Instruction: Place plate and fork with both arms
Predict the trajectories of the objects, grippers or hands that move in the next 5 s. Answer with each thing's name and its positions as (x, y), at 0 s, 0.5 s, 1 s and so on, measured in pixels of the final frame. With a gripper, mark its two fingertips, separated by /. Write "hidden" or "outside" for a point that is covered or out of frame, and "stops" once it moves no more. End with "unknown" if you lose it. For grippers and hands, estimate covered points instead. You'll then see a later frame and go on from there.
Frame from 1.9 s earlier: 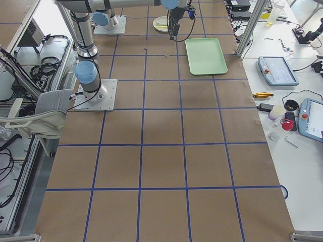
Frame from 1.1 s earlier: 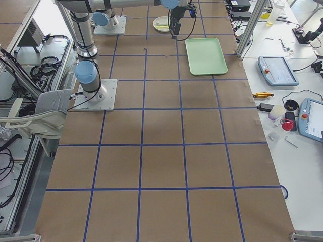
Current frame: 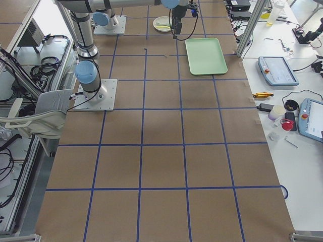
white round plate: (164, 24) (164, 24) (164, 24) (164, 24) (164, 24) (164, 24) (164, 24) (166, 22) (169, 21) (179, 24) (190, 28)
yellow plastic fork: (164, 27) (164, 27) (164, 27) (164, 27) (164, 27) (164, 27) (164, 27) (166, 25) (169, 24) (179, 27) (190, 32)
pale green spoon: (163, 24) (163, 24) (163, 24) (163, 24) (163, 24) (163, 24) (163, 24) (165, 22) (168, 21) (178, 24) (188, 29)
right gripper: outside outside outside outside (166, 11)/(166, 9) (165, 16)/(166, 13) (165, 20)/(166, 18) (168, 17)/(168, 15) (171, 15)/(171, 13) (178, 18)/(179, 16) (188, 22)/(188, 20)

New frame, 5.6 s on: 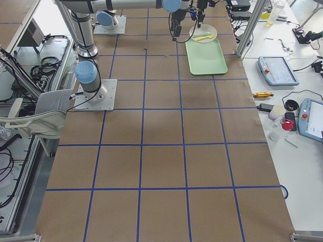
white round plate: (203, 33) (204, 46) (203, 52) stops
yellow plastic fork: (203, 38) (204, 50) (204, 56) stops
pale green spoon: (201, 34) (202, 47) (202, 53) stops
left gripper: (175, 41)/(175, 38) (174, 41)/(174, 39) (174, 42)/(175, 39) (183, 44)/(183, 41) (191, 46)/(191, 43) (199, 52)/(198, 49) (201, 55)/(201, 52) (203, 58)/(203, 55) stops
right gripper: (199, 28)/(199, 26) (200, 40)/(201, 38) (200, 45)/(200, 43) (199, 36)/(199, 34) (197, 27)/(197, 24) outside outside outside outside outside outside

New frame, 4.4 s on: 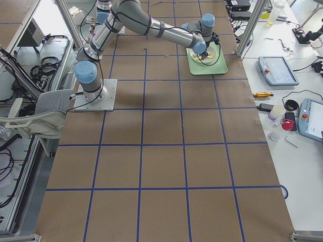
yellow plastic fork: (204, 57) (204, 56) (205, 54) (205, 52) (208, 58) (211, 63) (208, 67) stops
left gripper: (204, 58)/(204, 56) (204, 57)/(204, 55) (203, 55)/(203, 53) (203, 53)/(203, 52) (205, 59)/(205, 57) (207, 64)/(207, 63) (205, 66)/(205, 64) (200, 58)/(200, 56) (195, 50)/(195, 47) (188, 44)/(188, 41) (181, 41)/(181, 38)

